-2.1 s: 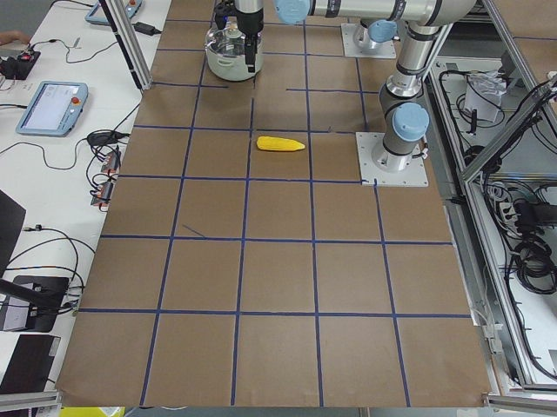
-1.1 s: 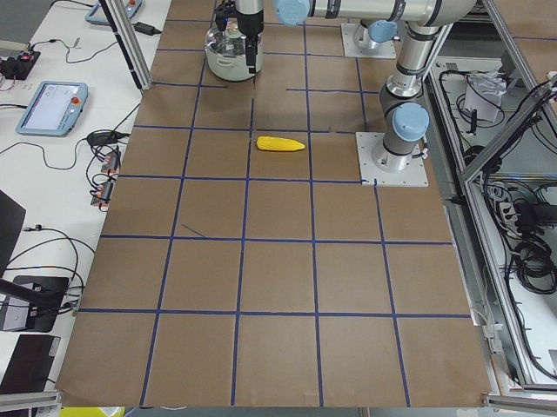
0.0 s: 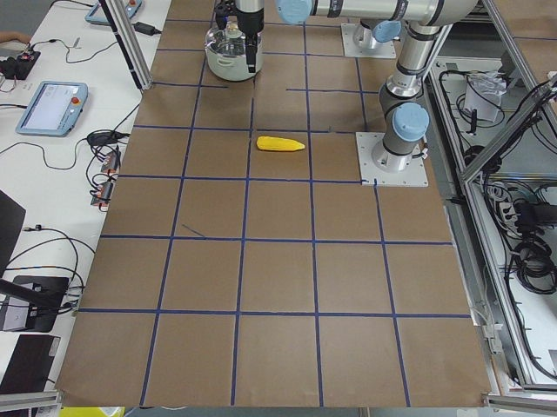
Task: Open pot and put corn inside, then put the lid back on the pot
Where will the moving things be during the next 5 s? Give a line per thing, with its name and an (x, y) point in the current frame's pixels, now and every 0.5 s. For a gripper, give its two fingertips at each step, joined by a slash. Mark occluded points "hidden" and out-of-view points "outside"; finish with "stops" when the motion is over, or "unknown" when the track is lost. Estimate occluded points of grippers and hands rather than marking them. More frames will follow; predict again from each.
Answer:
glass pot lid: (233, 38) (233, 38) (233, 38) (233, 38) (233, 38) (236, 34) (240, 26) (245, 18) (256, 13) (268, 8) (280, 3)
robot's left gripper: (252, 73)/(253, 56) (251, 75)/(252, 58) (253, 78)/(254, 61) (253, 79)/(254, 61) (253, 79)/(254, 62) (253, 79)/(254, 62) (252, 79)/(254, 62) (257, 102)/(260, 84) (268, 136)/(269, 118) (271, 151)/(273, 134) (272, 154)/(273, 140)
robot's right gripper: (247, 14)/(244, 2) (239, 20)/(237, 8) (233, 27)/(230, 16) (230, 37)/(227, 26) (232, 38)/(229, 28) (233, 36)/(231, 30) (235, 25)/(233, 19) outside outside outside outside

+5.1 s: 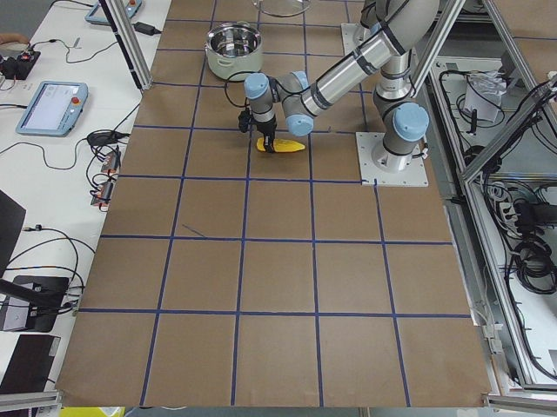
yellow corn cob: (279, 145) (275, 128) (262, 99) (248, 68) (235, 38) (231, 41) (229, 49) stops
glass pot lid: (282, 3) (282, 3) (282, 3) (282, 3) (282, 3) (281, 3) (279, 3) (266, 7) (253, 11) (239, 15) (236, 23)
robot's left gripper: (272, 153)/(273, 141) (267, 133)/(267, 128) (256, 94)/(256, 89) (243, 60)/(243, 55) (227, 42)/(228, 37) (221, 37)/(221, 32) (223, 42)/(225, 31) (227, 49)/(230, 34) (230, 59)/(233, 44) (262, 73)/(264, 57) (270, 72)/(271, 56)
robot's right gripper: outside outside outside outside outside outside outside outside outside (241, 7)/(240, 2) (233, 21)/(231, 15)

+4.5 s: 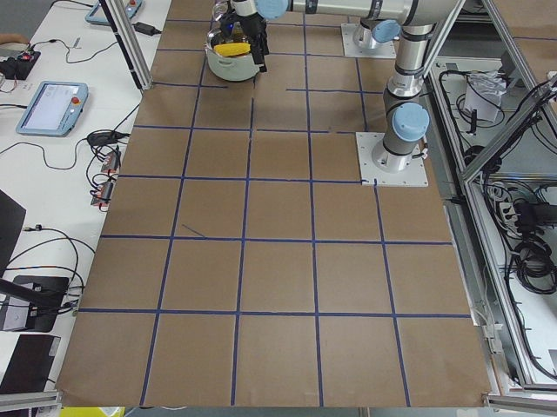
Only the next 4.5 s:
glass pot lid: (238, 16) (236, 24) (233, 32) (232, 37) stops
robot's right gripper: (240, 8)/(239, 3) (233, 22)/(231, 16) (233, 29)/(231, 23) (233, 33)/(231, 27) (233, 35)/(231, 29) (231, 35)/(229, 29) (228, 34)/(226, 23) (241, 16)/(239, 4) outside outside

